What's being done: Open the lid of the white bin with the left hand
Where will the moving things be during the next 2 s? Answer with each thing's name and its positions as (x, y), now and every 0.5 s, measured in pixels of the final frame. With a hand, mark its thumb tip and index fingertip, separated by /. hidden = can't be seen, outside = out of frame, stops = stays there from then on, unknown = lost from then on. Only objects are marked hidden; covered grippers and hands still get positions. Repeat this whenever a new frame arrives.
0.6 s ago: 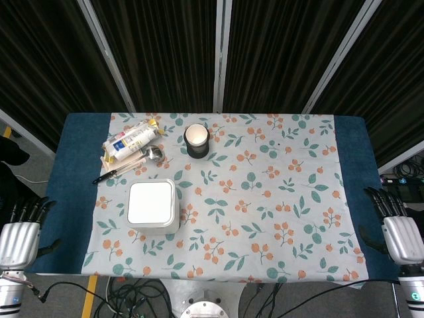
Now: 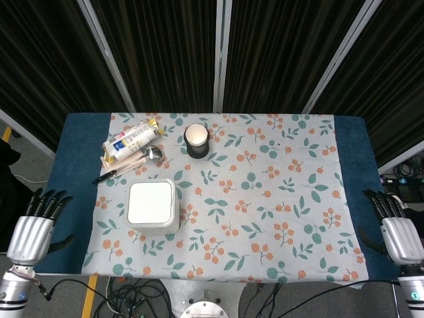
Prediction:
white bin lid: (150, 203) (150, 203) (152, 196) (150, 179) (149, 179)
left hand: (74, 236)/(72, 197) (119, 244)/(136, 212) (126, 240)/(145, 209) (99, 228)/(106, 193) (63, 227)/(59, 190)

